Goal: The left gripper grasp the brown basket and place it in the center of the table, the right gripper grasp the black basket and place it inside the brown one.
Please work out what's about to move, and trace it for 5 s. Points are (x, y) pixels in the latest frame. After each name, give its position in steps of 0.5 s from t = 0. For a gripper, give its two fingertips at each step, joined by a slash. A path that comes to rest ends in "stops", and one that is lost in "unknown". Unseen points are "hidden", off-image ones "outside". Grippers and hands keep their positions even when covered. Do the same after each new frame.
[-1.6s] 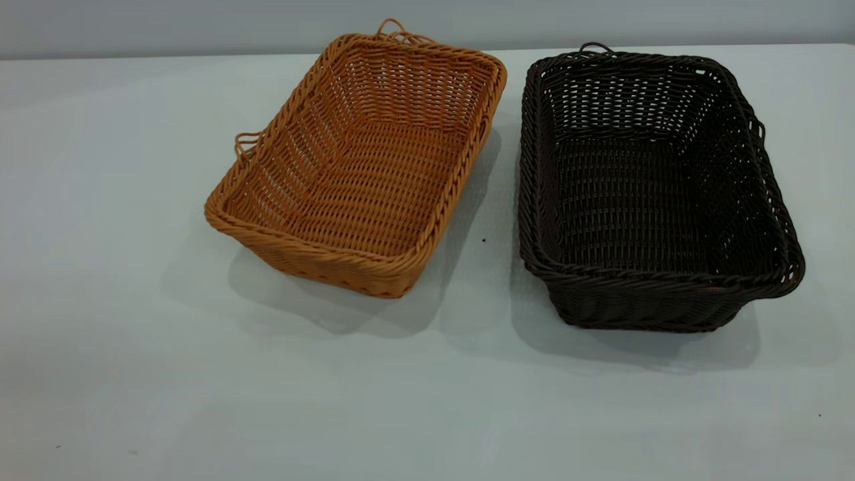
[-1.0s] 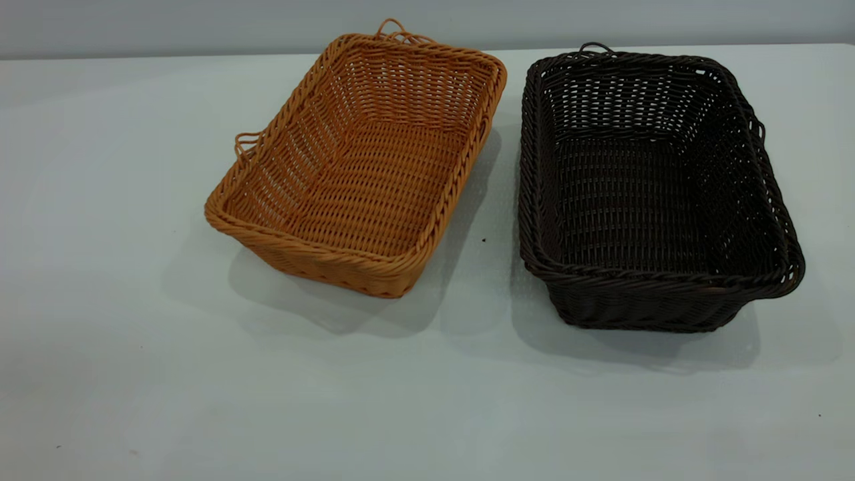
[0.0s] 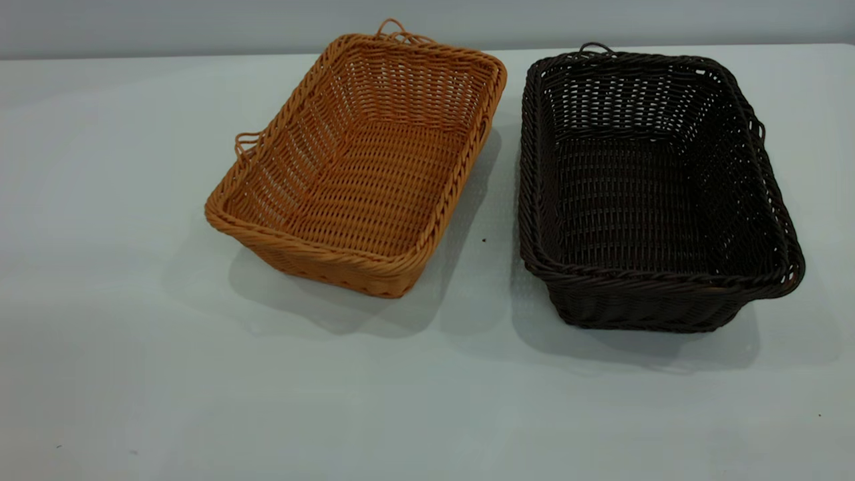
brown wicker basket: (363, 167) (363, 167) (363, 167) (363, 167) (363, 164) (353, 141) (314, 91) (285, 62) (293, 120) (363, 207) (380, 223)
black wicker basket: (653, 191) (653, 191) (653, 191) (653, 191) (653, 191) (653, 190) (652, 187) (657, 174) (682, 121) (735, 50) (664, 71)
robot's left gripper: outside outside outside (244, 70)/(289, 81) (283, 131)/(317, 141) (288, 86)/(294, 88) outside outside (255, 29)/(262, 32) (391, 116)/(392, 122) (443, 167)/(442, 187)
robot's right gripper: outside outside outside outside outside (611, 196)/(670, 266) (592, 257)/(638, 321) (651, 260)/(691, 307) (783, 189)/(789, 195) outside outside

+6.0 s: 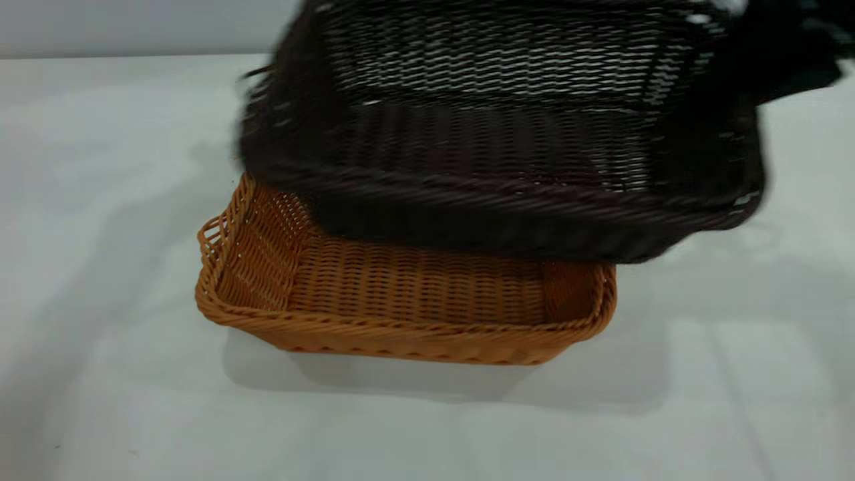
black wicker basket: (504, 124) (438, 169) (414, 209) (410, 221) stops
robot's right gripper: (704, 98)/(711, 103) (607, 147)/(614, 151) (578, 191)/(586, 195) (558, 161)/(613, 183) outside outside stops

